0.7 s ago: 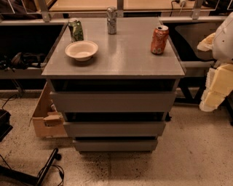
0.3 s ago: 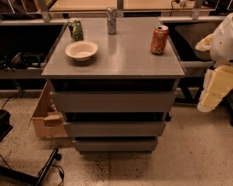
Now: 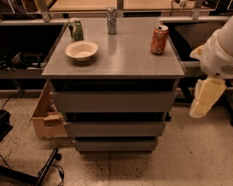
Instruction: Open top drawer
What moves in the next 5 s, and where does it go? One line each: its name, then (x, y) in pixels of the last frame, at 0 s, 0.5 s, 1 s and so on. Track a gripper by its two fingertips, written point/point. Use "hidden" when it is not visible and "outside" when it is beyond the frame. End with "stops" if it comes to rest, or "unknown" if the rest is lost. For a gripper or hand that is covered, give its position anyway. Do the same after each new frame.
gray top drawer: (113, 91) (113, 91) (113, 91) (113, 91) (113, 91) (113, 91) (113, 91) (113, 93) (113, 99) (113, 102) (113, 101)
robot gripper with yellow fingers: (195, 115)/(191, 55) (177, 117)/(178, 68) (166, 119)/(170, 76) (160, 122)/(164, 80) (154, 124)/(157, 84) (152, 124)/(155, 86) (151, 122)/(153, 91) (151, 121)/(153, 98) (154, 119)/(155, 106) (156, 118)/(156, 111) (154, 120)/(155, 106)

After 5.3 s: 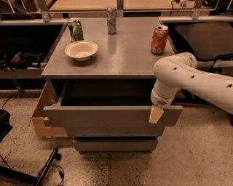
gray top drawer: (113, 100) (113, 100) (113, 100) (113, 105) (113, 109) (113, 112) (113, 114) (113, 120) (114, 125) stops
robot gripper with yellow fingers: (153, 122)/(154, 103) (153, 127)/(155, 96) (154, 137)/(158, 100) (157, 139)/(159, 113) (159, 140)/(160, 121) (161, 141)/(161, 127) (162, 141)/(162, 133) (166, 149)/(165, 141) (171, 158)/(170, 149) stops

